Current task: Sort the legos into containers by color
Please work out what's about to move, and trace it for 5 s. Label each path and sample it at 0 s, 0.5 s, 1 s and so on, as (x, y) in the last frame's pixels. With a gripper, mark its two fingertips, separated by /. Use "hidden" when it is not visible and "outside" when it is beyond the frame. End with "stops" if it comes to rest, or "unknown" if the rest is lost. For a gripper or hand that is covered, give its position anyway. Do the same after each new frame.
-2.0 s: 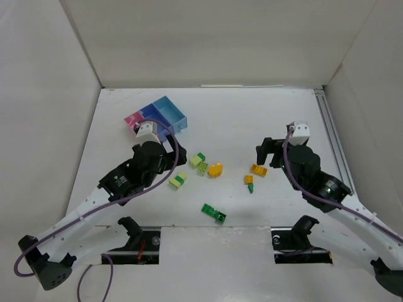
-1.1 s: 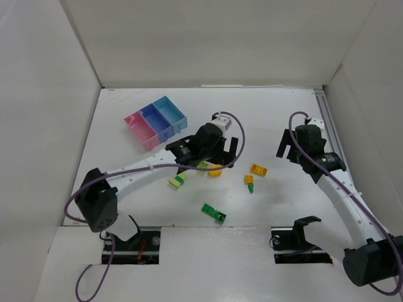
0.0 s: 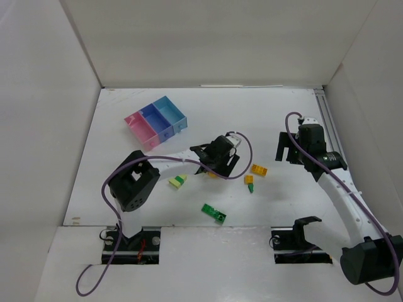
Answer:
rounded orange lego: (215, 170) (215, 170) (207, 158) (180, 116) (175, 114) (176, 118) hidden hidden hidden hidden hidden
robot's left gripper: (214, 164)/(227, 172) (214, 167)/(222, 172) (211, 156)/(219, 159) (175, 106)/(184, 104) (167, 107)/(178, 103) (164, 109)/(184, 102) (190, 127)/(212, 128) (187, 138)/(208, 139) (186, 138)/(208, 140) (185, 141)/(206, 143) (184, 141)/(206, 143)
robot's right gripper: (278, 153)/(301, 156) (278, 153)/(301, 156) (277, 149)/(300, 151) (274, 147)/(296, 147) (271, 145)/(292, 146) (271, 151)/(289, 152) (252, 160)/(272, 154) (247, 161)/(265, 151) (253, 169)/(267, 155) (256, 175)/(268, 161) (258, 175)/(266, 164)

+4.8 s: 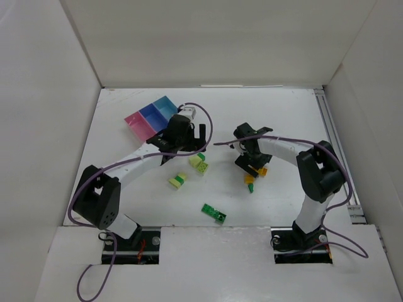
long orange lego brick: (259, 170) (259, 169) hidden hidden (221, 145) hidden hidden hidden (205, 134) (189, 126) hidden
robot's left gripper: (184, 142)/(206, 144) (183, 140)/(204, 142) (194, 130)/(213, 135) (212, 141)/(230, 148) (199, 138)/(218, 144) (203, 142)/(222, 145) (211, 142)/(222, 144) (217, 142)/(222, 142) (208, 131)/(213, 131) (186, 123)/(191, 123) (152, 114)/(157, 112)
robot's right gripper: (258, 176)/(268, 162) (259, 173)/(263, 167) (243, 145)/(248, 139) (217, 148)/(220, 140) (217, 151)/(219, 143) (215, 153)/(217, 145) (215, 152)/(217, 144) (216, 148)/(219, 140) (209, 149)/(219, 128) (213, 144)/(226, 123) (226, 140)/(241, 123)

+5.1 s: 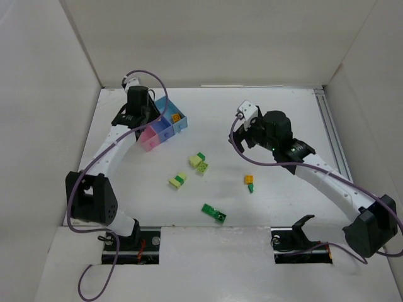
long orange lego brick: hidden (151, 111) (152, 110) (158, 103) (165, 94) (167, 106) (167, 114) (167, 114) hidden hidden (167, 114)
small square orange lego: (249, 179) (249, 179) (249, 179) (249, 179) (249, 179) (249, 179) (249, 179) (249, 179) hidden hidden (231, 155)
robot's left gripper: (151, 113)/(156, 111) (147, 108)/(151, 105) (148, 106)/(152, 104) (150, 101)/(154, 99) (162, 92)/(166, 90) (163, 103)/(167, 101) (157, 104)/(175, 98) (164, 112)/(185, 107) (166, 117)/(187, 113) (196, 125)/(213, 127) (217, 137)/(232, 144)
robot's right gripper: (229, 139)/(244, 122) (233, 140)/(249, 126) (235, 139)/(251, 125) (237, 137)/(254, 124) (239, 133)/(256, 121) (239, 134)/(256, 122) (240, 138)/(257, 128) (238, 179)/(255, 172) (247, 181)/(254, 179) (235, 157)/(240, 151) (227, 159)/(230, 151)

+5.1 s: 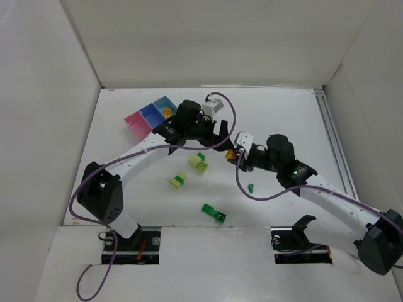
small square orange lego: (231, 155) (231, 154) hidden hidden (235, 152) (235, 152) (235, 151) (234, 150) (229, 158) (232, 174) (250, 199)
robot's left gripper: (218, 139)/(233, 146) (218, 142)/(232, 149) (224, 146)/(235, 153) (227, 147)/(236, 153) (228, 147)/(235, 154) (228, 150)/(234, 155) (230, 151)/(234, 155) (230, 149)/(234, 153) (232, 146)/(234, 148) (224, 142)/(225, 142) (206, 138)/(214, 139)
robot's right gripper: (226, 159)/(230, 151) (227, 157)/(231, 149) (227, 157)/(230, 149) (228, 155)/(232, 147) (230, 156)/(234, 148) (229, 157)/(233, 149) (229, 156)/(233, 148) (229, 153)/(233, 145) (229, 149)/(235, 140) (224, 147)/(238, 127) (237, 144)/(255, 130)

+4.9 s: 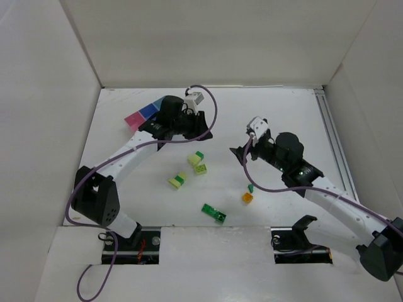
small square orange lego: (247, 198) (261, 208) (261, 208) hidden hidden hidden hidden hidden hidden hidden (164, 110)
robot's left gripper: (207, 135)/(212, 136) (230, 171)/(246, 185) (245, 188)/(262, 203) (252, 200)/(266, 214) (256, 205)/(264, 214) (259, 205)/(264, 210) (233, 163)/(239, 166) (177, 107)/(184, 106) (166, 110)/(181, 106) (162, 124)/(184, 119) (153, 159)/(173, 150)
robot's right gripper: (230, 146)/(247, 129) (280, 146)/(301, 150) (292, 144)/(313, 153) (291, 143)/(312, 152) (290, 143)/(311, 151) (290, 143)/(310, 152) (291, 141)/(312, 148) (284, 137)/(304, 142) (280, 138)/(301, 141) (243, 152)/(262, 144) (212, 173)/(224, 158)

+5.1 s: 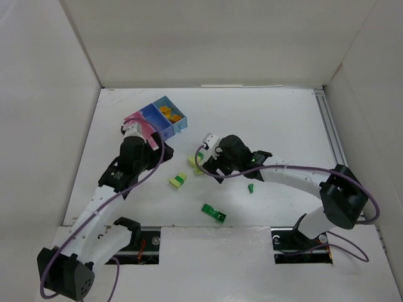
small dark green lego: (251, 187) (251, 187) hidden hidden (237, 164) hidden hidden hidden (233, 149) (233, 143) (229, 152)
robot's left gripper: (152, 159)/(172, 149) (179, 168)/(200, 165) (188, 167)/(210, 165) (187, 169)/(210, 167) (200, 165)/(221, 165) (209, 160)/(228, 162) (219, 157)/(233, 160) (223, 153)/(235, 157) (231, 155)/(238, 160) (227, 157)/(236, 162) (226, 157)/(234, 161)
robot's right gripper: (211, 174)/(223, 158) (227, 178)/(242, 166) (250, 191)/(264, 188) (251, 186)/(255, 185) (239, 171)/(242, 169) (232, 167)/(234, 163) (228, 164)/(230, 160) (227, 159)/(229, 155) (230, 149)/(233, 145) (231, 144)/(233, 140) (225, 154)/(228, 149)

